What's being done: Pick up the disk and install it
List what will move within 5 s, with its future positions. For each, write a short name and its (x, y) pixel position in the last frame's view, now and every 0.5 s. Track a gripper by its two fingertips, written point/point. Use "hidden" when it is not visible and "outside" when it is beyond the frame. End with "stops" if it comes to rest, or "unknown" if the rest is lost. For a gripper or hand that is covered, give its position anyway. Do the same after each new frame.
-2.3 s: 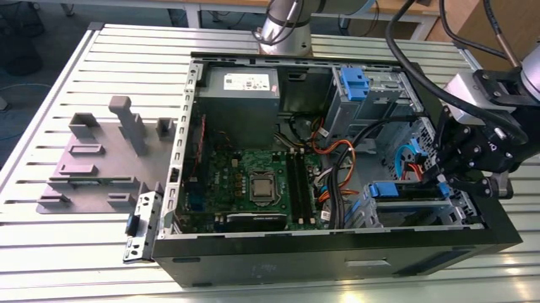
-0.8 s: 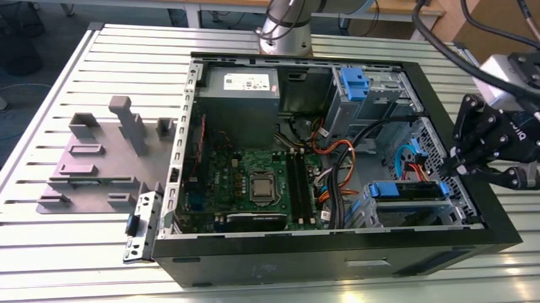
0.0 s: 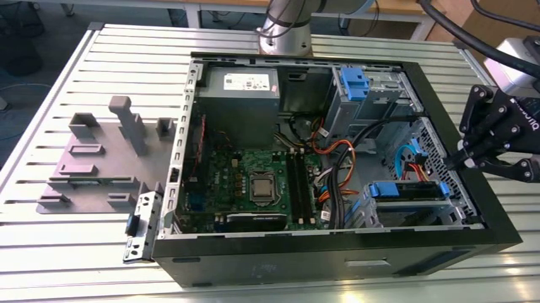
black robot gripper: (446, 167)/(445, 162) (447, 168)/(444, 161) (447, 169)/(444, 160) (443, 170)/(438, 157) (439, 171)/(433, 153) (435, 172)/(428, 150) (431, 172)/(422, 146) (426, 173)/(417, 147) (421, 173)/(412, 149) (419, 170)/(412, 151) (416, 167)/(413, 156)

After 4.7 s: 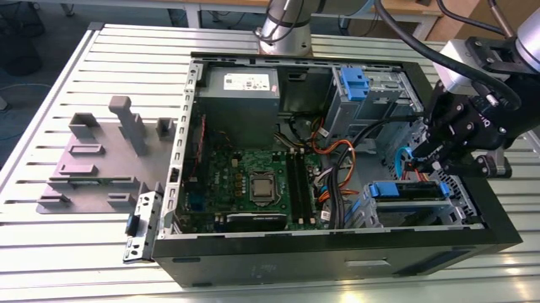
black robot gripper: (417, 167)/(413, 154) (416, 166)/(413, 157) (416, 167)/(414, 161) (417, 172)/(416, 167) (418, 177)/(417, 171) (417, 179)/(415, 173) (416, 180)/(414, 174) stops

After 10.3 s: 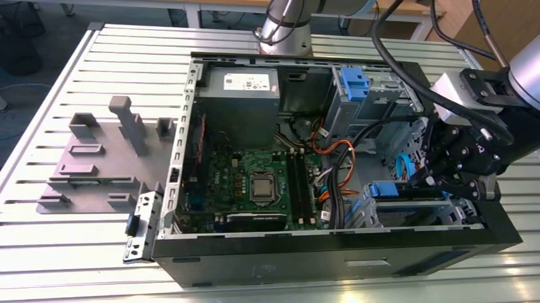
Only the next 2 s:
black robot gripper: (411, 183)/(409, 178) (411, 183)/(409, 178) (415, 180)/(413, 175) (421, 176)/(419, 171) (429, 170)/(426, 165)

